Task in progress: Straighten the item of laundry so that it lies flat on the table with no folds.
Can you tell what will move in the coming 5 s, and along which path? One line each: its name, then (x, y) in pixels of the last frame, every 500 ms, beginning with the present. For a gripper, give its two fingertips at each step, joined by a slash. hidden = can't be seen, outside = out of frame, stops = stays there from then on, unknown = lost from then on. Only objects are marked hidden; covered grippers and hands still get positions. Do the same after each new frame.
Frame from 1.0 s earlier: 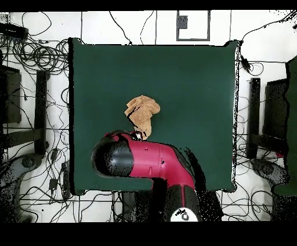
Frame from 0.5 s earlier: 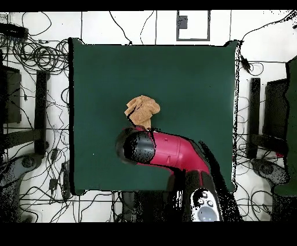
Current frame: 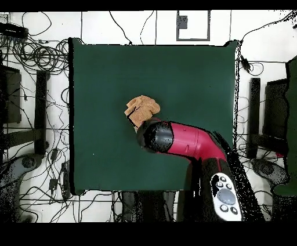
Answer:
gripper: (160, 114)/(170, 114) (160, 102)/(170, 102) (154, 98)/(164, 97) (148, 98)/(158, 97) (140, 99)/(149, 98) (135, 99)/(144, 98) (129, 101)/(138, 100) (126, 104)/(135, 102) (125, 104)/(134, 103) (124, 107)/(133, 106) (123, 108)/(132, 107)

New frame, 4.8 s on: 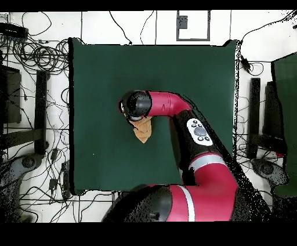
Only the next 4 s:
tan towel: (142, 117) (142, 118) (142, 118) (143, 119) (145, 123) (147, 126) (148, 126) stops
gripper: (124, 107)/(133, 106) (123, 108)/(132, 107) (123, 109)/(131, 108) (122, 111)/(131, 110) (124, 117)/(132, 116) (126, 123)/(134, 121) (131, 123)/(132, 123) (134, 128)/(134, 128) (134, 131)/(134, 131)

